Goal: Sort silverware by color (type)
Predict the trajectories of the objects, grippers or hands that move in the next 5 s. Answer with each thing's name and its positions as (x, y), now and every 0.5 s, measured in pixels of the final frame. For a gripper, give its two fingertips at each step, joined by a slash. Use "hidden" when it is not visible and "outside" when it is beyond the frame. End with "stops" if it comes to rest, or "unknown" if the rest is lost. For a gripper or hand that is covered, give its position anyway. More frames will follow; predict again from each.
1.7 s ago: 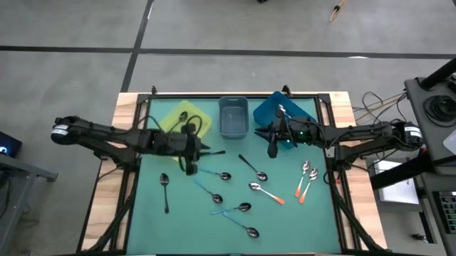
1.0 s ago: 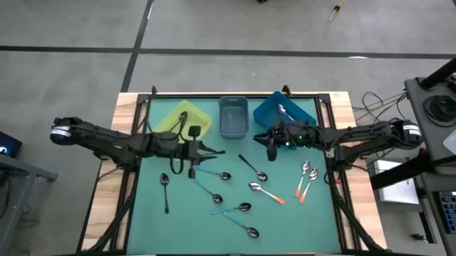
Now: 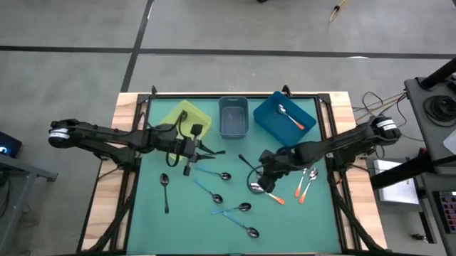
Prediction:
orange-handled spoon: (266, 193) (266, 193) (266, 193) (266, 193) (266, 193) (266, 193) (268, 191) (266, 194) (248, 189) (240, 186) (239, 183)
robot's left gripper: (216, 154)/(215, 157) (216, 148)/(216, 150) (216, 148)/(216, 151) (216, 148)/(216, 151) (216, 148)/(216, 151) (216, 148)/(216, 151) (216, 148)/(216, 151) (217, 150)/(217, 152) (214, 163)/(213, 165) (216, 164)/(212, 171) (230, 163)/(223, 175)
robot's right gripper: (263, 178)/(264, 176) (265, 192)/(266, 190) (265, 196)/(268, 192) (265, 195)/(268, 188) (265, 195)/(268, 188) (264, 194)/(267, 187) (265, 191)/(265, 190) (264, 195)/(265, 195) (240, 192)/(240, 192) (237, 187)/(237, 186) (237, 185)/(237, 185)

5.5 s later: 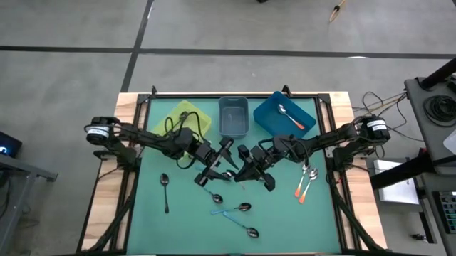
orange-handled spoon: (237, 179) (236, 179) (233, 173) (219, 146) (218, 138) (222, 137) (223, 137) (225, 137) (236, 132) (254, 127) (264, 124)
robot's left gripper: (238, 169)/(231, 180) (236, 173)/(235, 173) (238, 166)/(238, 166) (215, 127)/(215, 127) (211, 120)/(211, 120) (216, 120)/(216, 120) (216, 120)/(216, 120) (216, 119)/(219, 124) (206, 112)/(210, 118) (198, 111)/(203, 117) (209, 139)/(209, 147)
robot's right gripper: (235, 180)/(235, 180) (234, 179)/(234, 179) (234, 175)/(231, 172) (227, 151)/(226, 145) (219, 139)/(221, 133) (217, 132)/(221, 127) (218, 129)/(218, 129) (220, 130)/(220, 130) (232, 130)/(232, 129) (249, 129)/(249, 128) (272, 118)/(272, 118)

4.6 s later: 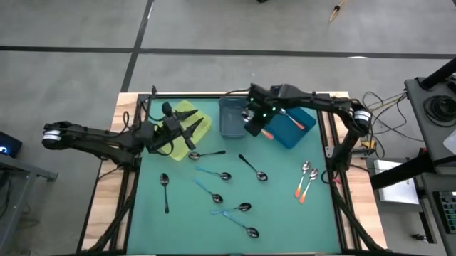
orange-handled spoon: (257, 126) (266, 124) (275, 121) (278, 120) (280, 117) (284, 118) stops
robot's left gripper: (198, 110)/(202, 117) (208, 144)/(208, 152) (207, 141)/(207, 149) (207, 141)/(207, 150) (207, 140)/(207, 148) stops
robot's right gripper: (255, 126)/(255, 126) (273, 117)/(273, 117) (275, 122)/(275, 122) (276, 123)/(276, 123) (277, 118)/(278, 118) (280, 119)/(280, 118) (284, 120)/(285, 120) stops

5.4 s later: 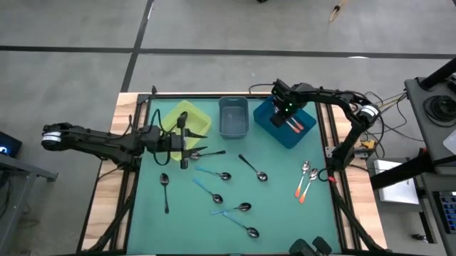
blue-handled spoon: (214, 173) (214, 173) (214, 173) (214, 173) (214, 173) (215, 172) (217, 166) (220, 153) (224, 141) (226, 126) (225, 116)
robot's left gripper: (207, 138)/(207, 146) (208, 145)/(209, 152) (214, 157)/(214, 163) (217, 166)/(217, 173) (217, 171)/(216, 177) (216, 171)/(216, 174) (217, 172)/(217, 172) (225, 168)/(225, 168) (228, 144)/(228, 144) (228, 124)/(228, 124) (226, 112)/(226, 112)
robot's right gripper: (281, 118)/(284, 116) (271, 111)/(273, 109) (262, 128)/(263, 126) (259, 146)/(259, 143) (260, 157)/(260, 154) (260, 157)/(260, 154) (260, 157)/(260, 154) (260, 157)/(260, 154) (261, 158)/(261, 155) (264, 158)/(264, 155) (265, 158)/(265, 155)

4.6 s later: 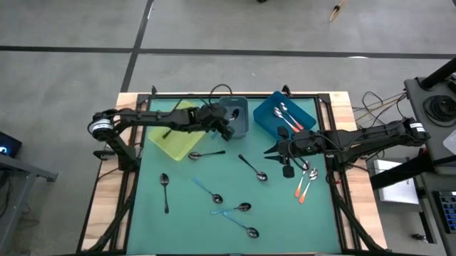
blue-handled spoon: (226, 123) (224, 114) (227, 113) (227, 114) (227, 116) (227, 118) (227, 122) stops
robot's left gripper: (228, 121)/(228, 121) (227, 111)/(227, 111) (230, 110)/(230, 110) (230, 113)/(230, 113) (228, 114)/(228, 114) (228, 115)/(228, 115) (229, 117)/(229, 117) (229, 117)/(229, 117) (229, 126)/(229, 127) (224, 124)/(225, 127) (227, 116)/(228, 121)
robot's right gripper: (264, 158)/(264, 155) (265, 158)/(265, 155) (265, 158)/(265, 155) (266, 158)/(265, 155) (266, 158)/(265, 155) (266, 158)/(265, 155) (266, 158)/(265, 155) (266, 158)/(265, 155) (266, 158)/(265, 155) (265, 154)/(265, 151) (261, 148)/(261, 144)

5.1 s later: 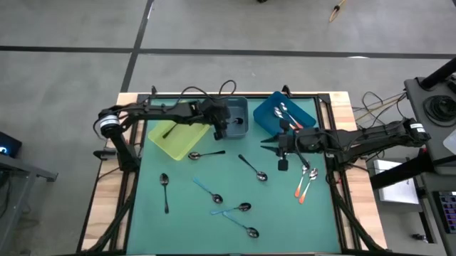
blue-handled spoon: (227, 124) (227, 124) (227, 124) (223, 125) (221, 125) (223, 124) (227, 123) (237, 136) (222, 138) (217, 135) (217, 135)
robot's left gripper: (228, 117)/(229, 122) (227, 119)/(228, 124) (226, 121)/(227, 126) (224, 126)/(226, 132) (224, 126)/(226, 132) (226, 127)/(226, 128) (231, 121)/(231, 121) (241, 137)/(241, 137) (226, 138)/(226, 138) (225, 133)/(225, 133) (225, 132)/(225, 132)
robot's right gripper: (260, 146)/(261, 143) (260, 140)/(260, 137) (260, 140)/(260, 137) (260, 141)/(260, 138) (260, 140)/(260, 137) (260, 140)/(260, 137) (260, 140)/(261, 137) (256, 139)/(256, 136) (240, 144)/(240, 138) (223, 137)/(224, 128) (218, 129)/(219, 125)

